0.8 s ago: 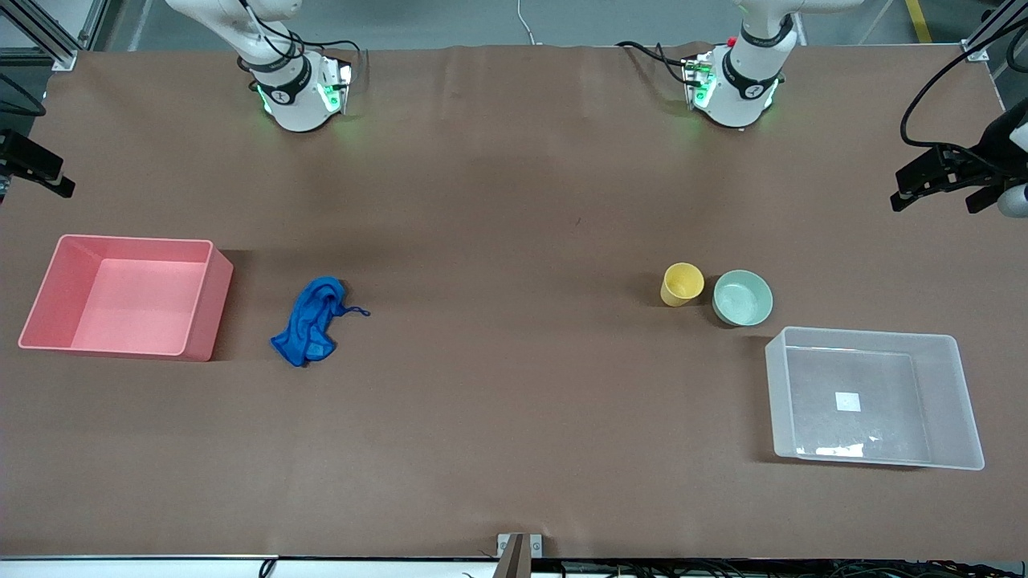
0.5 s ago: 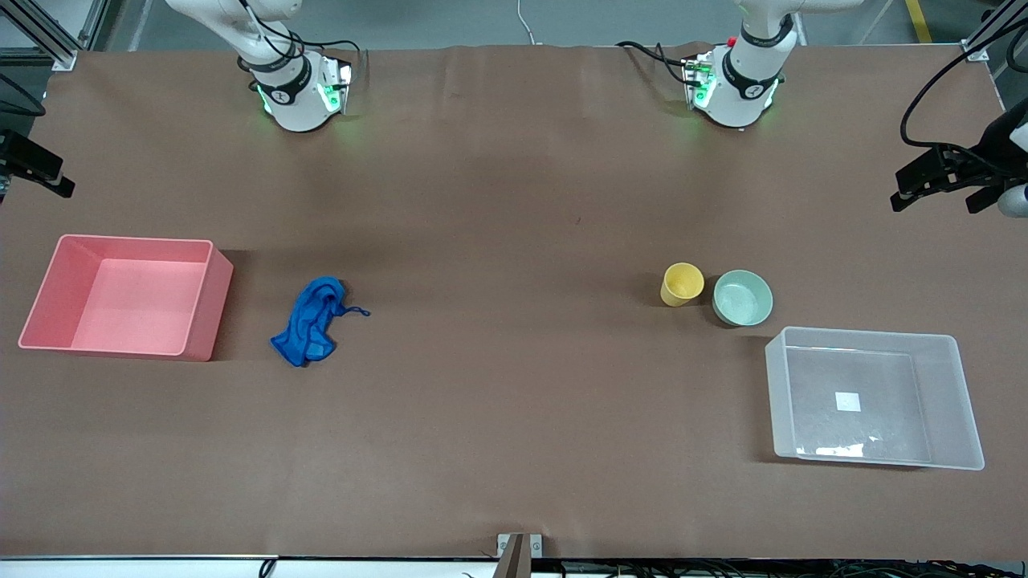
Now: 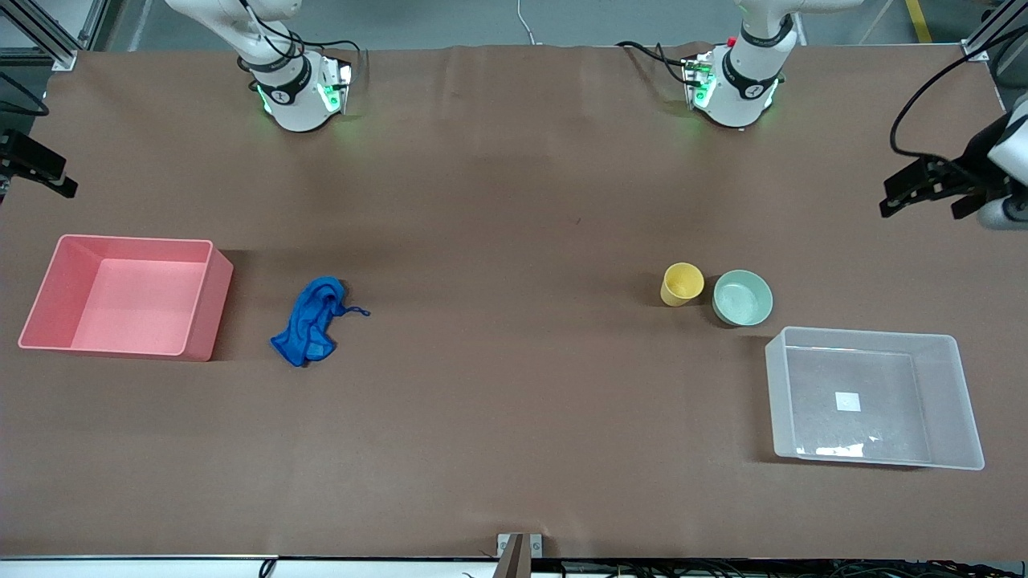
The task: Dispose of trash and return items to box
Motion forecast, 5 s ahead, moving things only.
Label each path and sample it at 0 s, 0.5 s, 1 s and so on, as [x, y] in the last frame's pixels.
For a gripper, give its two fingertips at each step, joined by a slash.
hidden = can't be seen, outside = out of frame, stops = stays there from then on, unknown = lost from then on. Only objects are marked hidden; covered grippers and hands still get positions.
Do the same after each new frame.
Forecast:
blue cloth: [312, 323] [312, 323] [312, 323] [312, 323] [305, 324] [300, 324] [301, 324] [309, 323] [270, 317] [183, 308] [110, 299]
green bowl: [742, 299] [742, 299] [742, 299] [742, 299] [747, 293] [801, 291] [851, 343] [850, 384] [841, 384] [836, 387] [832, 390]
robot's left gripper: [884, 212]/[950, 213] [811, 269]/[861, 269] [767, 279]/[810, 279] [755, 293]/[785, 293] [761, 304]/[764, 304] [814, 277]/[816, 277] [886, 359]/[888, 359] [874, 385]/[876, 385] [862, 386]/[864, 386] [862, 397]/[884, 397] [906, 362]/[963, 364]
robot's right gripper: [2, 191]/[72, 192] [120, 264]/[181, 258] [255, 307]/[301, 297] [303, 316]/[344, 308] [280, 322]/[322, 313] [285, 320]/[328, 312] [269, 329]/[311, 322] [295, 327]/[316, 325] [302, 315]/[309, 315] [163, 305]/[172, 305] [96, 300]/[103, 300]

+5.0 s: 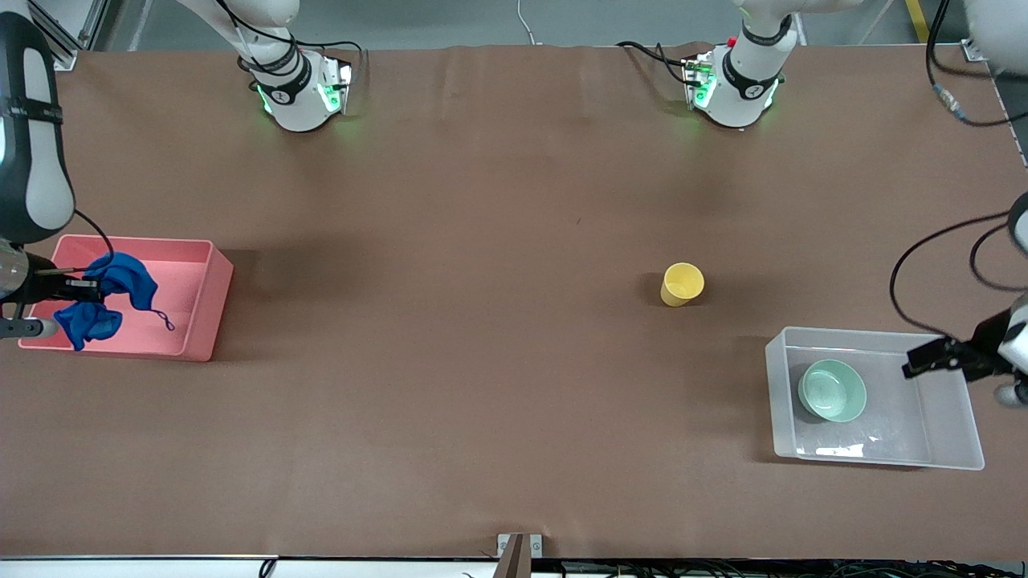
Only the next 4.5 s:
blue cloth: [106, 299] [142, 304] [164, 307] stops
yellow cup: [681, 284] [681, 284] [681, 284] [681, 284] [684, 287] [744, 318] [805, 351] [843, 374] stops
robot's left gripper: [907, 371]/[963, 374] [795, 283]/[846, 287] [695, 280]/[739, 285] [685, 285]/[706, 288] [697, 291]/[698, 292] [794, 339]/[796, 340] [864, 385]/[865, 386] [856, 380]/[861, 382] [886, 385]/[932, 398] [922, 289]/[986, 291]
robot's right gripper: [94, 299]/[102, 299] [129, 300]/[137, 300] [125, 304]/[161, 300] [102, 289]/[155, 293] [114, 233]/[168, 245] [20, 188]/[85, 196] [41, 199]/[106, 202] stops

